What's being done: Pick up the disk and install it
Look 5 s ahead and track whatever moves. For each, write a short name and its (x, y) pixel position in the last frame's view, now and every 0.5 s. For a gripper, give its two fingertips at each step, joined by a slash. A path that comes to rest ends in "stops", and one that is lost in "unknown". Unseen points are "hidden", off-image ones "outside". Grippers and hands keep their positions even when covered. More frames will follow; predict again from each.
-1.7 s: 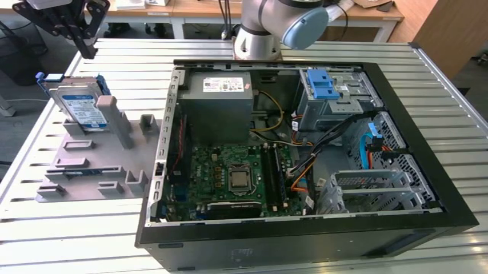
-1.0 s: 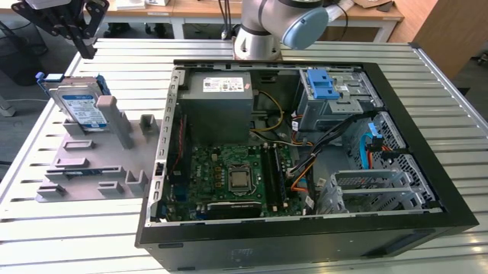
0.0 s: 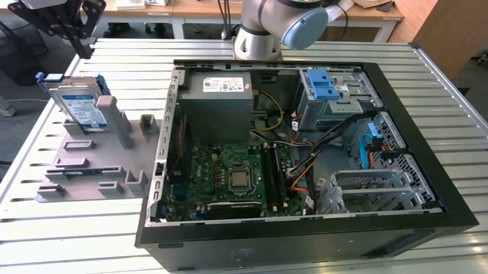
gripper: (89, 58)/(88, 58) (86, 57)/(86, 57) (83, 57)/(82, 57) (81, 57)/(80, 57) (80, 57)/(80, 57) (76, 57)/(76, 57) (72, 57)/(72, 57) (69, 57)/(68, 57) (65, 57)/(65, 57) (61, 58)/(61, 58) (58, 58)/(58, 58)

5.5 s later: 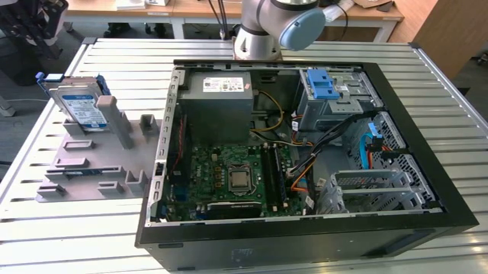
gripper: (56, 58)/(56, 58) (54, 58)/(54, 58) (50, 58)/(50, 58) (48, 58)/(47, 58) (45, 58)/(45, 58) (43, 58)/(42, 58) stops

